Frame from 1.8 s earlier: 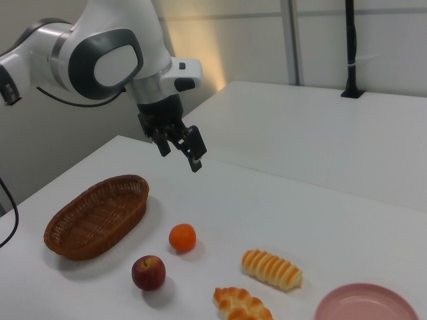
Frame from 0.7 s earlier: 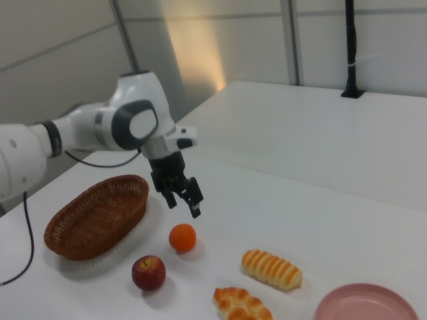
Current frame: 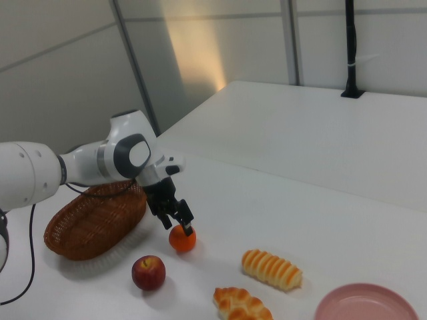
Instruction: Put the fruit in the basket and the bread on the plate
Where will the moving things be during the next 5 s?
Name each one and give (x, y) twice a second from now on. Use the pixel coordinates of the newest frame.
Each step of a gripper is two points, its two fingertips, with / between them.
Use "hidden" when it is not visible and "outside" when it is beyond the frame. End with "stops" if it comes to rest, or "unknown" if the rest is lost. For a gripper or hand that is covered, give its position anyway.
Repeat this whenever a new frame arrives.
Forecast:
orange: (182, 238) (172, 221) (162, 204) (142, 199) (108, 208) (90, 212) (92, 211) hidden hidden hidden hidden
ridged bread roll: (272, 269) (272, 269) (272, 269) (272, 269) (272, 269) (272, 269) (272, 269) (272, 269) (274, 269) (279, 269) (324, 271)
gripper: (189, 234)/(170, 228) (192, 244)/(175, 238) (191, 222)/(176, 216) (137, 199)/(123, 195) (108, 208)/(94, 204) (112, 206)/(99, 200) (197, 203)/(183, 191) (235, 243)/(239, 219) (260, 268)/(272, 241) (268, 284)/(278, 261) (319, 275)/(324, 263)

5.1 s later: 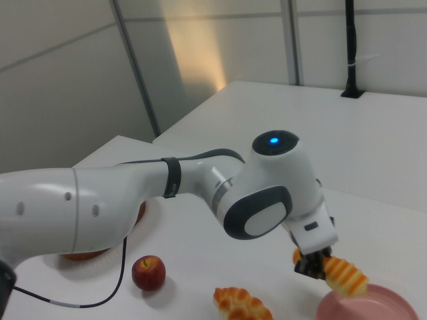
red apple: (149, 273) (149, 273) (149, 273) (149, 273) (149, 273) (149, 273) (149, 273) (147, 270) (132, 250) (118, 230) (106, 213)
ridged bread roll: (331, 271) (347, 287) (363, 303) (370, 309) stops
gripper: (323, 277)/(329, 265) (352, 313)/(356, 304) (360, 319)/(368, 300) (351, 318)/(358, 280) (249, 255)/(249, 226) (186, 260)/(174, 242) (168, 266)/(151, 253) (163, 270)/(146, 258) (159, 284)/(141, 274) (160, 270)/(143, 260) (114, 222)/(98, 214)

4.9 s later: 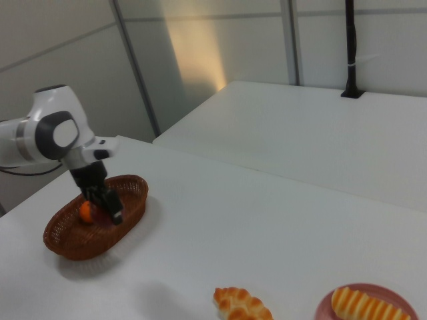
braided bread: (244, 310) (244, 310) (244, 310) (244, 310) (244, 310) (245, 311) (252, 314) (259, 317) (272, 312) (292, 296) (308, 296)
gripper: (120, 223)/(105, 215) (105, 231)/(92, 226) (98, 221)/(83, 215) (130, 194)/(123, 179) (195, 243)/(205, 220) (217, 281)/(233, 253) (239, 310)/(256, 281) outside/(260, 304) (277, 319)/(279, 312) (288, 293)/(291, 285) (326, 305)/(329, 296)

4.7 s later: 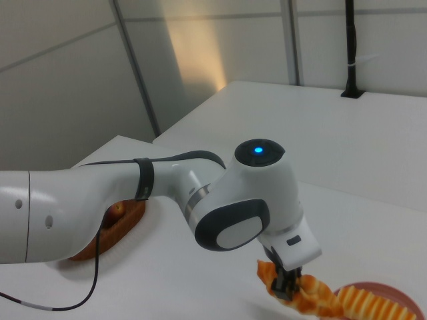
braided bread: (299, 291) (313, 299) (326, 308) (332, 312) stops
gripper: (296, 290)/(298, 282) (336, 317)/(338, 310) (336, 318)/(346, 290) (281, 269)/(285, 235) (205, 229)/(189, 210) (198, 208)/(171, 193) (207, 212)/(179, 198) (208, 212)/(180, 197) (211, 212)/(182, 196) (213, 208)/(184, 193) unknown

